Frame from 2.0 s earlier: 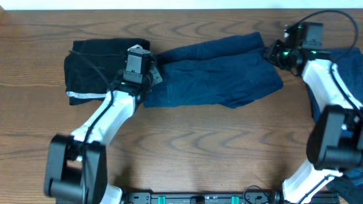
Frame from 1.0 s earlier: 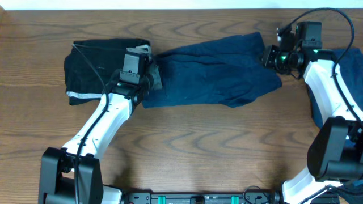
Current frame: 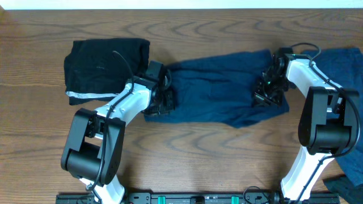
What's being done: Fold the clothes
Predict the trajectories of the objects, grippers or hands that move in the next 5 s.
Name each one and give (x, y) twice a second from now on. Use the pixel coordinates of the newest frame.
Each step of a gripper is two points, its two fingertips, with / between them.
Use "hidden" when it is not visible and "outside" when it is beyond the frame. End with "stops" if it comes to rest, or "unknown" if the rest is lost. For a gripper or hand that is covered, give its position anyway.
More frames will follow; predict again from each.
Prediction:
navy blue shorts: (220, 91) (221, 99) (221, 99) (221, 99) (221, 99) (221, 97) (221, 96) stops
robot's left gripper: (170, 112)/(171, 112) (169, 111)/(169, 111) (165, 102)/(165, 102) (166, 95)/(167, 95) (164, 95)/(165, 95) (165, 92)/(165, 92) (166, 81)/(167, 81) (166, 81)/(167, 81) (166, 80)/(166, 80) (175, 77)/(176, 77) (181, 96)/(182, 96)
robot's right gripper: (254, 107)/(254, 107) (260, 106)/(260, 106) (244, 101)/(244, 101) (243, 95)/(243, 95) (248, 78)/(248, 78) (253, 71)/(255, 71) (253, 66)/(257, 66) (258, 60)/(262, 60) (260, 62)/(262, 62) (251, 55)/(251, 55) (208, 87)/(208, 87)

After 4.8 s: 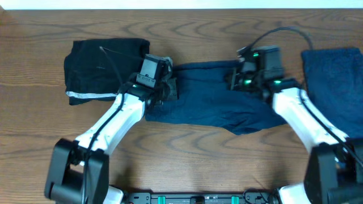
robot's left gripper: (178, 89)/(178, 88) (182, 100)/(183, 100) (182, 104)/(182, 104) (181, 103)/(181, 103) (180, 105)/(181, 105) (180, 105)/(181, 105) (180, 105)/(181, 105) (180, 105)/(181, 105) (181, 98)/(182, 97) (150, 88)/(152, 87) (143, 97)/(154, 95)
robot's right gripper: (222, 79)/(222, 79) (203, 91)/(203, 91) (208, 69)/(208, 69) (210, 72)/(210, 72) (209, 77)/(209, 77) (215, 99)/(215, 99) (213, 118)/(213, 118) (213, 118)/(213, 118) (210, 95)/(210, 95) (212, 91)/(212, 91) (214, 87)/(214, 87)

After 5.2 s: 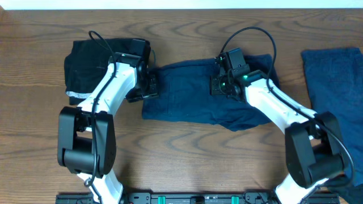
navy blue shorts: (216, 92) (216, 92) (218, 92) (214, 91) (207, 90) (201, 89) (197, 91) (193, 95) (193, 93) (194, 93) (199, 95)
robot's left gripper: (142, 98)/(158, 95) (144, 101)/(160, 98) (149, 101)/(165, 99) (162, 98)/(163, 98) (159, 101)/(159, 101) (156, 81)/(156, 81) (153, 77)/(154, 77) (156, 74)/(157, 74) (156, 69)/(156, 69) (156, 70)/(156, 70) (161, 74)/(162, 74)
robot's right gripper: (213, 85)/(213, 85) (212, 92)/(212, 92) (209, 94)/(209, 94) (209, 94)/(209, 94) (214, 94)/(214, 94) (210, 100)/(210, 100) (184, 114)/(184, 114) (179, 118)/(179, 118) (233, 108)/(233, 108) (241, 113)/(241, 113) (243, 114)/(243, 114)

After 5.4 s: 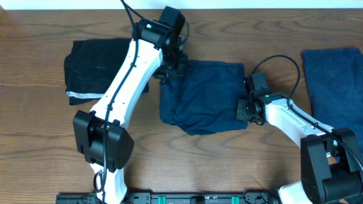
navy blue shorts: (203, 96) (206, 97) (210, 96) stops
robot's left gripper: (180, 75)/(180, 75) (199, 78)/(200, 78) (217, 80)/(218, 80) (225, 84)/(226, 84) (228, 84)/(229, 84) (231, 86)/(232, 86) (225, 77)/(241, 79) (209, 63)/(213, 63) (207, 78)/(208, 78) (207, 65)/(211, 66) (209, 83)/(213, 83)
robot's right gripper: (243, 114)/(243, 114) (243, 114)/(243, 114) (243, 114)/(243, 114) (243, 114)/(243, 114) (243, 114)/(243, 114) (243, 114)/(243, 114) (257, 90)/(263, 91) (239, 104)/(239, 104) (232, 121)/(232, 121) (231, 117)/(231, 117) (237, 72)/(238, 72)

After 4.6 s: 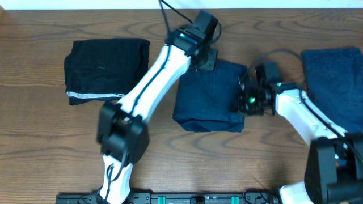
navy blue shorts: (210, 95) (211, 95) (212, 95) (211, 95) (210, 95) (210, 95) (210, 95) (209, 95) (199, 94) (168, 84) (133, 65)
robot's left gripper: (206, 62)/(211, 62) (212, 91)/(216, 91) (230, 114)/(234, 115) (225, 113)/(231, 115) (171, 86)/(191, 88) (158, 80)/(180, 81) (173, 86)/(194, 88) (180, 90)/(190, 91) (181, 95)/(181, 95) (155, 72)/(156, 72) (122, 57)/(123, 58)
robot's right gripper: (229, 106)/(231, 106) (237, 71)/(237, 71) (235, 80)/(235, 80) (238, 76)/(246, 77) (242, 89)/(268, 92) stops

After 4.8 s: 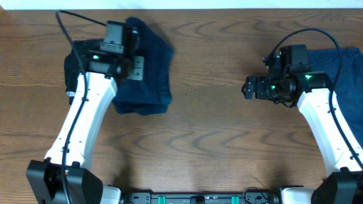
navy blue shorts: (141, 70) (121, 58) (109, 57) (104, 62) (105, 67) (106, 71) stops
robot's left gripper: (131, 64)/(132, 64) (106, 52)/(107, 52) (85, 51)/(86, 51) (71, 58)/(80, 58) (58, 62)/(78, 55) (96, 89)/(99, 87) (100, 92)/(102, 90) (120, 69)/(122, 68) (140, 83)/(141, 82) (113, 60)/(130, 54) (100, 60)/(126, 51)

